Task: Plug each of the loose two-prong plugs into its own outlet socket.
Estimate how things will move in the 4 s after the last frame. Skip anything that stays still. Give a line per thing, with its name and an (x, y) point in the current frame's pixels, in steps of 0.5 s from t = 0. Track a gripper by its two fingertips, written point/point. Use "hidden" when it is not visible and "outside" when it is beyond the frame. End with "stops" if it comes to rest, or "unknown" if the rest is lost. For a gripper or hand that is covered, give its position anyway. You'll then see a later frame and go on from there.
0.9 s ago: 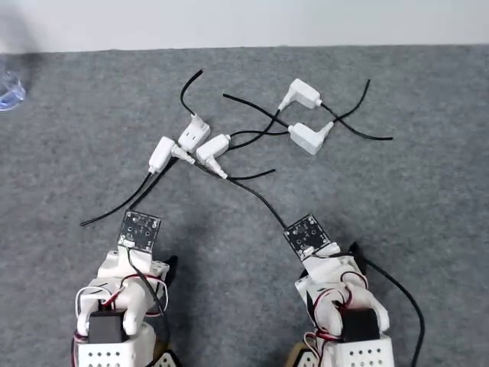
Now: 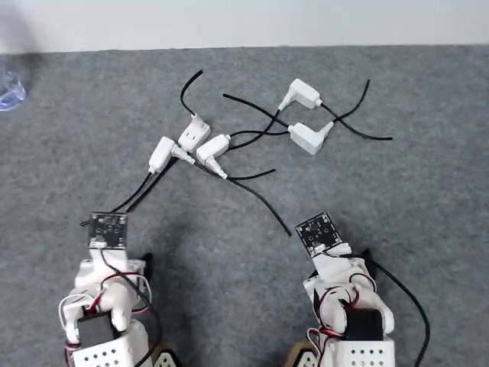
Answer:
left gripper: (122, 255)/(150, 254) (138, 252)/(165, 255) stops

